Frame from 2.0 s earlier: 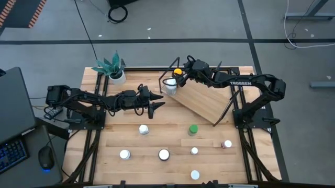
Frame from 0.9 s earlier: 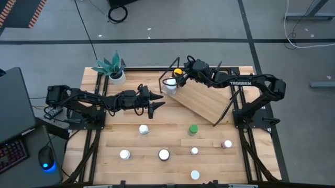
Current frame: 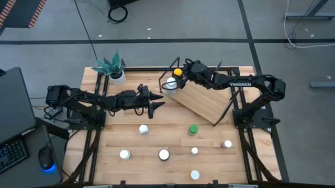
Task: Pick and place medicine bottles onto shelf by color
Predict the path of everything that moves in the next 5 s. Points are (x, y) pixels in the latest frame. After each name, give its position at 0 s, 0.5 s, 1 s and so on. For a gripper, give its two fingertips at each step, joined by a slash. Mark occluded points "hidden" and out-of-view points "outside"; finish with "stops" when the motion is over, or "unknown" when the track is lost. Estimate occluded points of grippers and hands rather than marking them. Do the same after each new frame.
robot's left gripper: (163, 97)/(165, 102) (163, 97)/(165, 103) (163, 99)/(165, 104) (163, 99)/(165, 104) (163, 99)/(165, 104) (163, 100)/(165, 105) (157, 101)/(158, 106) (158, 106)/(158, 112) (157, 110)/(158, 116) (156, 107)/(158, 112) (155, 107)/(157, 112)
robot's right gripper: (175, 74)/(184, 65) (172, 75)/(181, 67) (174, 74)/(182, 65) (176, 71)/(185, 63) (174, 69)/(183, 60) (172, 86)/(180, 75) (173, 105)/(178, 94) (172, 111)/(176, 99) (172, 112)/(176, 100) (177, 119)/(178, 106) (184, 126)/(185, 113)

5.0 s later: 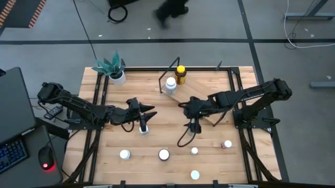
robot's right gripper: (184, 126)/(185, 113) (183, 117)/(183, 104) (187, 122)/(186, 109) (186, 122)/(186, 110) (187, 123)/(187, 111) (189, 127)/(189, 115) (193, 130)/(194, 118) (194, 135)/(195, 121) (194, 133)/(195, 120) (193, 134)/(195, 120) (192, 133)/(193, 121)

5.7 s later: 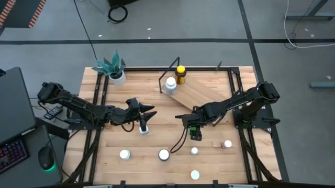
bottle with green cap: (193, 131) (193, 131) (193, 131) (193, 131) (193, 130) (193, 130) (191, 119) (190, 101) (193, 84) stops
robot's right gripper: (192, 132)/(193, 122) (192, 132)/(192, 124) (192, 132)/(192, 124) (193, 134)/(193, 126) (195, 134)/(196, 124) (195, 133)/(195, 125) (193, 129)/(193, 121) (189, 104)/(189, 97) (193, 84)/(196, 78) (192, 86)/(194, 80) (191, 85)/(193, 78)

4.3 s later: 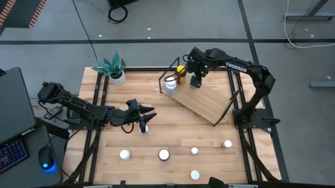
robot's left gripper: (154, 109)/(157, 114) (154, 112)/(156, 117) (154, 113)/(156, 118) (154, 113)/(156, 118) (154, 113)/(156, 118) (154, 113)/(156, 118) (152, 115)/(154, 120) stops
robot's right gripper: (193, 83)/(195, 77) (192, 85)/(194, 79) (191, 85)/(194, 78) (195, 85)/(199, 77) (193, 111)/(195, 101) (195, 136)/(197, 124) (191, 153)/(190, 140) (177, 153)/(174, 140) (171, 162)/(167, 149) (170, 158)/(167, 145) (170, 159)/(167, 146)

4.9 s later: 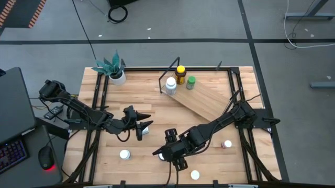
robot's right gripper: (170, 159)/(167, 146) (171, 160)/(168, 147) (171, 160)/(167, 147) (169, 161)/(166, 148) (167, 163)/(164, 150) (166, 165)/(163, 150) (165, 162)/(162, 146) (165, 160)/(162, 146) (165, 157)/(163, 148) (172, 146)/(171, 137) (174, 115)/(176, 107)

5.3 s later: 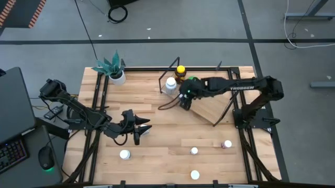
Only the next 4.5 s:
robot's left gripper: (150, 121)/(152, 126) (150, 121)/(152, 126) (150, 121)/(152, 126) (150, 121)/(152, 126) (150, 121)/(152, 126) (150, 121)/(152, 126) (151, 119)/(153, 124) (152, 116)/(154, 122) (156, 114)/(158, 120) (157, 113)/(160, 118)
robot's right gripper: (181, 99)/(185, 92) (181, 94)/(185, 88) (181, 94)/(186, 87) (181, 92)/(186, 86) (181, 91)/(188, 82) (186, 112)/(190, 101) (191, 143)/(191, 129) (195, 151)/(194, 138) (196, 155)/(194, 141) (195, 156)/(193, 143)

